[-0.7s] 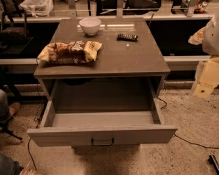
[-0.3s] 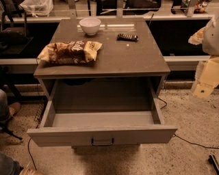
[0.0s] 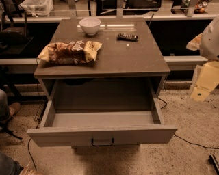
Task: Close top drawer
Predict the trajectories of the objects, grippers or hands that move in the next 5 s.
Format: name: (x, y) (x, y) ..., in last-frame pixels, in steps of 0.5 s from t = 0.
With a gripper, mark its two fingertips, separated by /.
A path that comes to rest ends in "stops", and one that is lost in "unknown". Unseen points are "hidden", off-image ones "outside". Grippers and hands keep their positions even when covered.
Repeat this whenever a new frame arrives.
gray top drawer: (103, 113) (103, 113) (103, 113) (103, 113) (103, 113) (103, 106) (103, 104) (103, 102) (103, 96) (103, 90) (103, 89)
robot gripper: (193, 104)/(187, 47) (175, 127)/(172, 89) (159, 144)/(159, 120) (149, 152)/(150, 137) (144, 150)/(146, 137) (134, 140)/(137, 128) (131, 133)/(134, 122) (132, 128)/(135, 118) (131, 122)/(135, 110) (127, 112)/(132, 101) (123, 104)/(127, 95)

